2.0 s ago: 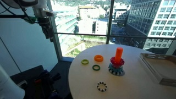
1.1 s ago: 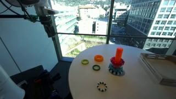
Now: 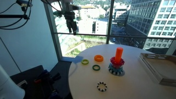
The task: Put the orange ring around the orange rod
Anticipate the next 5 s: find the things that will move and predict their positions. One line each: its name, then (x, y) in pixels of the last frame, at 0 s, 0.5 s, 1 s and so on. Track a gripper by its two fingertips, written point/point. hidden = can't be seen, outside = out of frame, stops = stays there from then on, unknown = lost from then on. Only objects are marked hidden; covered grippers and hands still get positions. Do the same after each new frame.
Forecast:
gripper: (74, 35)/(70, 33) (81, 37)/(78, 35) (87, 40)/(84, 37) (88, 41)/(85, 38) (89, 42)/(87, 39) (93, 47)/(90, 44) (96, 53)/(95, 49) (98, 58)/(97, 54) (99, 60)/(98, 55) (99, 60)/(98, 56) (99, 62)/(98, 57)

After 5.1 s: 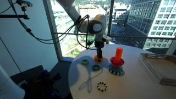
orange ring: (99, 58) (99, 58) (98, 59) (99, 58) (100, 57) (101, 54) (104, 47) (109, 40) (116, 39) (119, 41) (120, 44)
gripper: (99, 62)/(98, 57) (99, 63)/(98, 59) (99, 62)/(99, 60) (99, 62)/(99, 61) (99, 61)/(99, 60) (102, 55)/(102, 55) (105, 48)/(104, 47) (110, 40)/(109, 40) (117, 40)/(117, 40) (120, 43)/(120, 42) (120, 45)/(120, 44)

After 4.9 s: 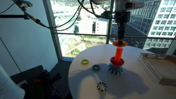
orange ring: (120, 43) (119, 45) (119, 46) (119, 47) (119, 48) (119, 51) (119, 58) stops
gripper: (120, 45)/(120, 44) (120, 46)/(120, 45) (120, 47)/(120, 46) (119, 49)/(119, 48) (119, 50)/(120, 49) (119, 51)/(119, 50) (118, 52)/(119, 49) (115, 48)/(115, 44) (105, 43)/(104, 39) (93, 35)/(91, 33) (85, 26)/(83, 24)

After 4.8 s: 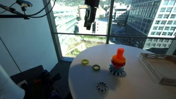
gripper: (88, 30)/(85, 28) (83, 21)/(81, 19) (80, 18)/(78, 16) stops

